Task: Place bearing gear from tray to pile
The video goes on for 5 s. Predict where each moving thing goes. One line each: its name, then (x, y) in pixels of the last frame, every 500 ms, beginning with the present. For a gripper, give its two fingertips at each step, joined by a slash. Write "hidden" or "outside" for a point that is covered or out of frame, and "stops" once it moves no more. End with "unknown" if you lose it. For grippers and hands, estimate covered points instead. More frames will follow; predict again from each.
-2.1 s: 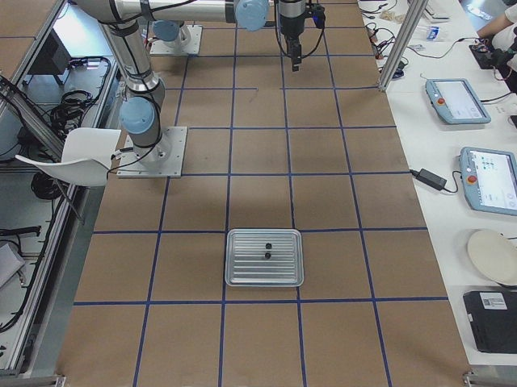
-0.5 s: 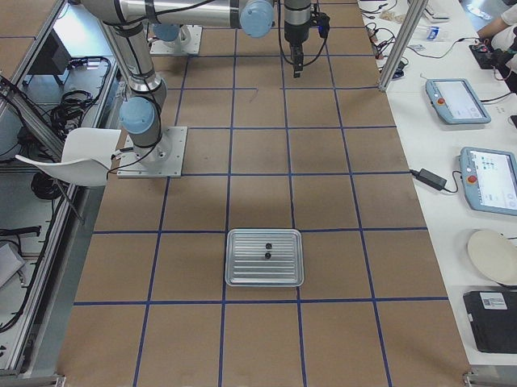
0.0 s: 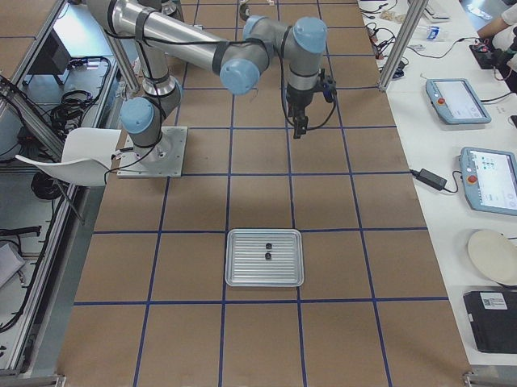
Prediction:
robot's right gripper: (292, 121)/(297, 141) (293, 187)/(306, 208) (283, 216)/(298, 237) (269, 228)/(284, 247) (263, 235)/(274, 251) (265, 240)/(273, 253) (265, 245)/(270, 252) (266, 246)/(269, 251) (266, 244)/(270, 249) (285, 221)/(287, 226) (304, 156)/(306, 160)

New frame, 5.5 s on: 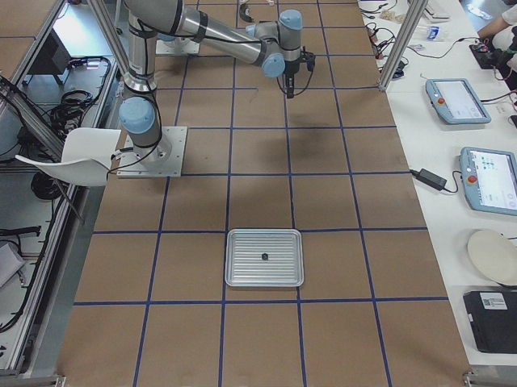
small black bearing gear: (290, 97) (271, 80) (265, 76) (267, 79) hidden hidden hidden (267, 79) (267, 79) (270, 74) (280, 54)
robot's left gripper: outside outside/(272, 0) outside/(273, 1) outside/(274, 10) (272, 27)/(273, 39) (274, 52)/(275, 64) (271, 64)/(271, 76) (269, 71)/(269, 80) (267, 74)/(268, 81) (268, 75)/(268, 78) (279, 54)/(279, 56)
robot's right gripper: (290, 96)/(290, 99) (266, 71)/(266, 74) (271, 67)/(271, 75) (294, 72)/(295, 87) (301, 117)/(302, 135) (286, 194)/(285, 217) (272, 237)/(274, 260) (269, 246)/(271, 260) (267, 248)/(269, 261) (265, 251)/(267, 261) (263, 255)/(265, 261)

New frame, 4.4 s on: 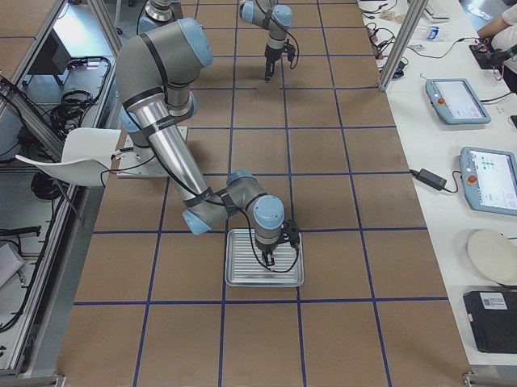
small black bearing gear: (267, 79) (278, 59) hidden hidden hidden hidden hidden hidden hidden hidden hidden
small black bearing gear: (265, 256) (264, 257) (274, 230) (290, 187) (301, 146) (286, 116) (270, 86) (266, 78) stops
robot's left gripper: (267, 75)/(267, 79) (275, 61)/(275, 64) (291, 24)/(292, 27) outside outside/(276, 0) (269, 10)/(269, 12) (267, 12)/(267, 14) (269, 5)/(268, 11) outside/(276, 4) outside/(290, 6) (288, 20)/(289, 31)
robot's right gripper: (265, 251)/(267, 261) (264, 254)/(265, 261) (269, 245)/(270, 251) (293, 195)/(294, 200) (303, 139)/(304, 143) (287, 89)/(288, 92) (267, 73)/(268, 76) (264, 74)/(264, 78) (279, 68)/(282, 81) (298, 65)/(300, 80) (299, 49)/(301, 64)

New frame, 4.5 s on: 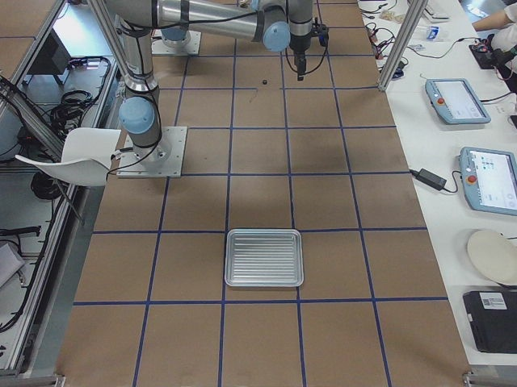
small black bearing gear: (265, 81) (265, 81) (265, 81) (265, 81) (265, 81) (265, 81) (265, 81) (269, 75) (277, 60) hidden hidden
robot's left gripper: outside/(290, 6) (288, 22)/(289, 33) (279, 47)/(280, 59) (269, 65)/(272, 75) (264, 71)/(267, 81) (264, 74)/(266, 83) (263, 79)/(265, 82) (267, 75)/(268, 78) (283, 41)/(284, 43) (289, 8)/(289, 10) outside
robot's right gripper: (298, 64)/(300, 79) (298, 49)/(301, 64) (291, 51)/(294, 66) (288, 54)/(290, 69) stops

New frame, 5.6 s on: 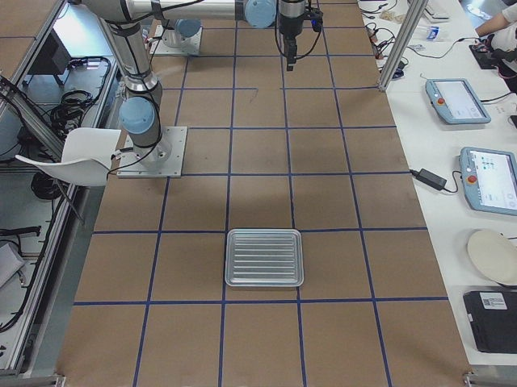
robot's left gripper: (273, 1)/(273, 3) (270, 6)/(270, 8) (268, 9)/(269, 10) (266, 11)/(267, 12) (266, 9)/(267, 12) outside/(274, 2) outside outside outside outside outside

